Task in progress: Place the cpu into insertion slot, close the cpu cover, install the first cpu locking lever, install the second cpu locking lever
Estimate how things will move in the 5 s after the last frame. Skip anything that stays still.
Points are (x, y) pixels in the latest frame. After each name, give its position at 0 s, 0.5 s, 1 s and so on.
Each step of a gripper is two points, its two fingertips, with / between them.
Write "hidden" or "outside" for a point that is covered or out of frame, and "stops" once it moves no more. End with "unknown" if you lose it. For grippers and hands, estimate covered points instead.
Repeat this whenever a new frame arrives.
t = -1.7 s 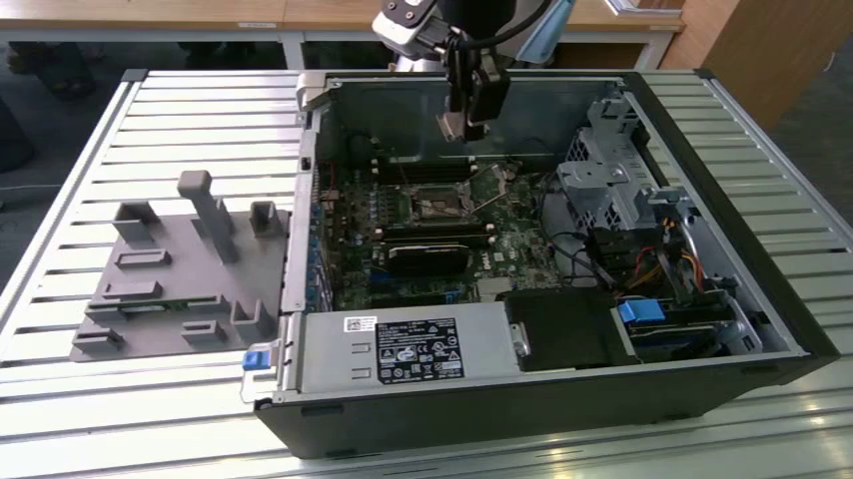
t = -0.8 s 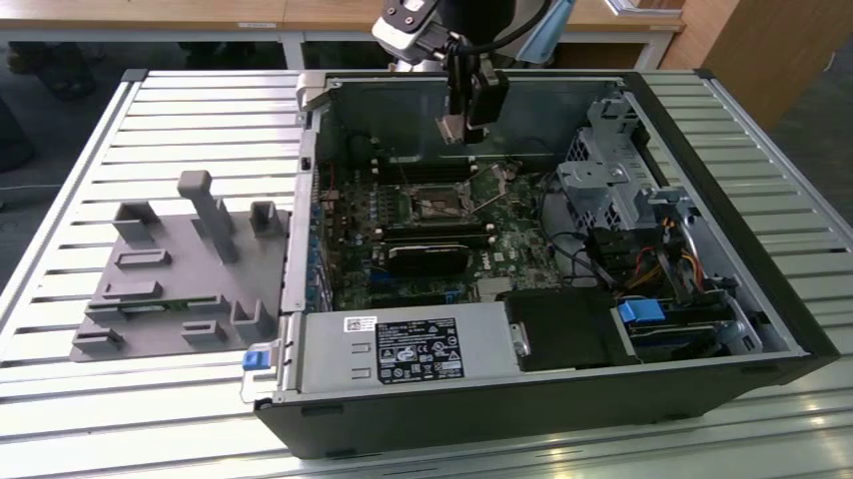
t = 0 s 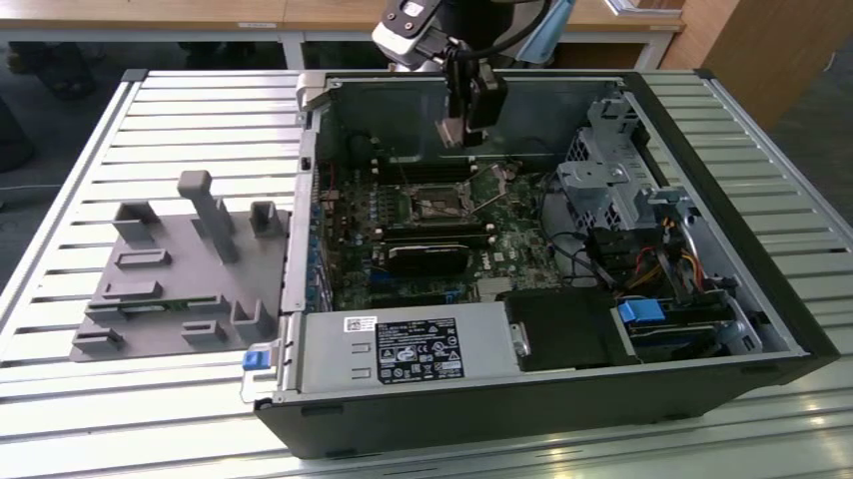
silver CPU chip: (460, 129) (460, 131) (459, 132) (459, 134) (459, 135) (458, 138) (457, 140) (456, 143) (454, 145) stops
gripper: (469, 159)/(458, 134) (469, 160)/(458, 135) (468, 161)/(457, 136) (468, 163)/(457, 138) (468, 164)/(457, 139) (467, 167)/(456, 142) (466, 168)/(456, 143) (465, 170)/(456, 145) (463, 172)/(455, 147) stops

